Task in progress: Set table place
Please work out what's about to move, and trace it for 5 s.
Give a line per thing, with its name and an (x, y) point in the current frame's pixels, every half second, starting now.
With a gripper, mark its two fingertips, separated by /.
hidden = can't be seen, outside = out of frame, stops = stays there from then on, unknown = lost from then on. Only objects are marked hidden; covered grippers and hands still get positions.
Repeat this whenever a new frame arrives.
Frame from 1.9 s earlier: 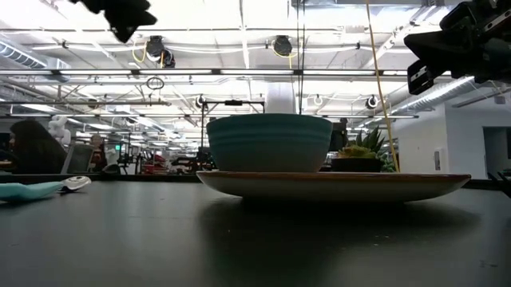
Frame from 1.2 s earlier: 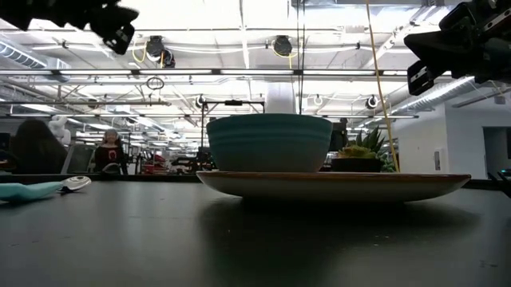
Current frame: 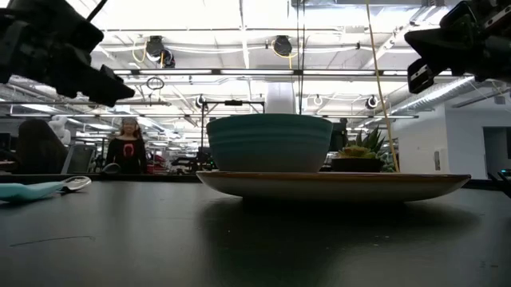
right gripper: (405, 37)/(412, 92) (408, 24)/(412, 83) (400, 26)/(409, 82) (374, 47)/(398, 92) (362, 49)/(389, 92) (339, 39)/(370, 78) (318, 39)/(354, 74) (301, 44)/(340, 73) (286, 53)/(326, 75) (283, 59)/(324, 75) (285, 67)/(325, 75)

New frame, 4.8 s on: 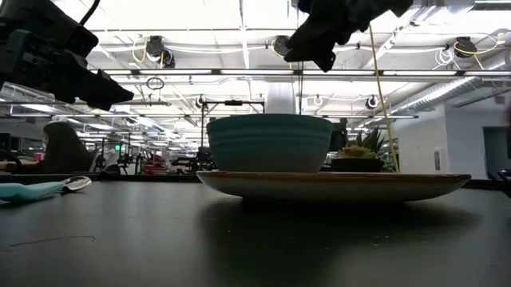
right gripper: (284, 59)/(326, 72) (287, 80)/(325, 81) (290, 100)/(323, 90) (292, 120)/(323, 103) (288, 129)/(319, 109) (286, 129)/(317, 109) (289, 134)/(319, 115) (291, 139)/(321, 122) (291, 139)/(320, 123) (293, 142)/(319, 128) (294, 147)/(312, 137)

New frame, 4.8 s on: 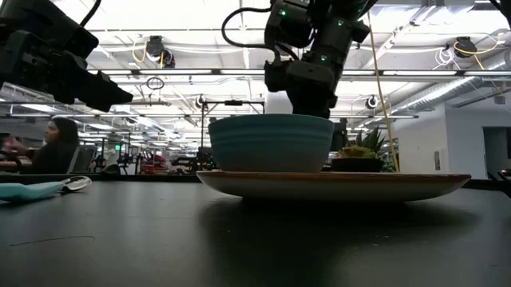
teal ribbed bowl: (271, 148) (272, 148) (277, 149) (289, 148) (298, 146) (311, 145) (321, 147) (324, 147) (320, 147) (325, 148) (327, 148)
right gripper: (295, 146)/(316, 134) (292, 150)/(307, 141) (293, 151)/(302, 146) (296, 151)/(303, 147) (301, 148)/(307, 145) (310, 146)/(315, 143) (319, 147)/(325, 144) (323, 148)/(328, 146) (321, 149)/(327, 147) (324, 151)/(330, 147) (324, 151)/(334, 146)

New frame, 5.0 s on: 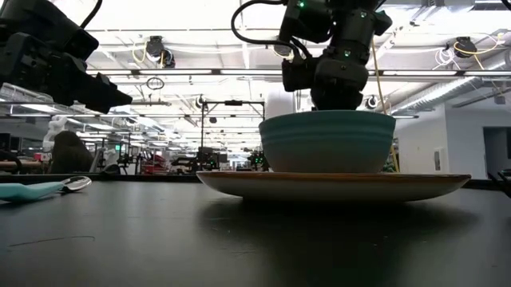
right gripper: (324, 151)/(334, 146) (320, 139)/(332, 133) (316, 118)/(329, 113) (314, 100)/(326, 94) (313, 98)/(325, 91) (324, 98)/(319, 65) (331, 98)/(322, 63) (355, 94)/(339, 61) (378, 101)/(353, 67) (390, 98)/(357, 66) (425, 91)/(373, 60)

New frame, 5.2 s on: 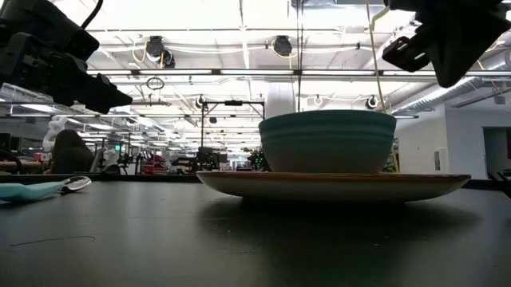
right gripper: (445, 87)/(383, 57) (471, 98)/(404, 67) (491, 90)/(413, 64) (505, 96)/(428, 72) (509, 96)/(449, 76) (509, 114)/(453, 90) (509, 119)/(448, 93) (509, 122)/(444, 94) (509, 123)/(442, 95) (509, 124)/(443, 95) (509, 137)/(448, 103)

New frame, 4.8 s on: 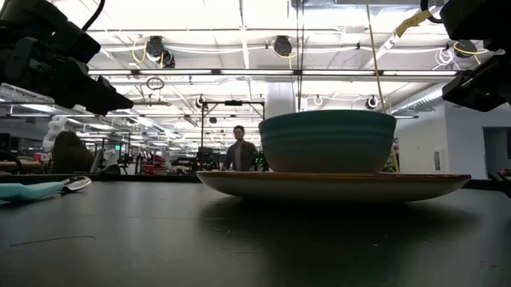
right gripper: (509, 125)/(443, 96) (509, 154)/(455, 114) (509, 174)/(460, 125) (509, 181)/(455, 126) (509, 187)/(450, 128) (509, 190)/(445, 127) (509, 188)/(442, 124) (509, 194)/(445, 126) (509, 199)/(446, 128) stops

